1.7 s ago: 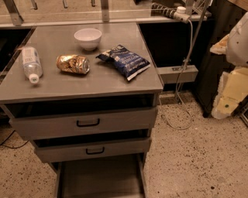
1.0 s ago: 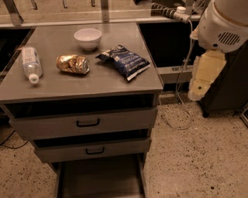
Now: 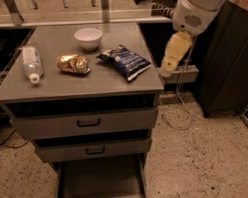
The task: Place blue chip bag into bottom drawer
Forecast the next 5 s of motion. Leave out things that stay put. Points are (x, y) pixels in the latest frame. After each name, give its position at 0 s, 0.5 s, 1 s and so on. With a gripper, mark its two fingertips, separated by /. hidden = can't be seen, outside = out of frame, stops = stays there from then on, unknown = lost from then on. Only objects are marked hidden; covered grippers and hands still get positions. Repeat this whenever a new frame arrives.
robot gripper with yellow fingers: (165, 74)/(174, 26) (153, 66)/(163, 23) (141, 63)/(151, 25) (129, 63)/(139, 31) (123, 65)/(134, 35) (120, 67)/(131, 38) (117, 69)/(129, 42) (115, 72)/(127, 48) (116, 72)/(126, 52) (117, 69)/(123, 58) (118, 68)/(122, 60)

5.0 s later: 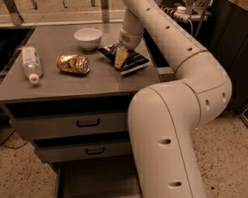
blue chip bag: (124, 58) (126, 56) (129, 61) (133, 66) (135, 65) (138, 81) (140, 97) (142, 119) (140, 153) (135, 160) (129, 166)
robot gripper with yellow fingers: (118, 68)/(122, 60) (120, 65)/(124, 59) (122, 70)/(127, 63) (125, 75)/(130, 69) (127, 75)/(132, 68) (129, 91)/(133, 84) (131, 107)/(135, 100) (131, 128)/(136, 122) (129, 162)/(134, 155) (124, 168)/(128, 162) (119, 174)/(123, 169)

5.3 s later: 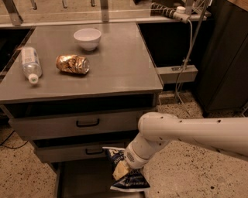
blue chip bag: (126, 171) (124, 174) (121, 181) (119, 182) (117, 183) (117, 184) (118, 184) (116, 184) (110, 183) (105, 184) (103, 185)
robot gripper with yellow fingers: (115, 178)/(120, 173) (114, 181)/(118, 176) (111, 188)/(115, 183) (109, 189)/(113, 185) (107, 191)/(110, 186) (108, 191)/(111, 187) (110, 190)/(113, 186) (108, 189)/(111, 186) (102, 188)/(105, 184) (97, 187)/(101, 183) (96, 189)/(99, 185)

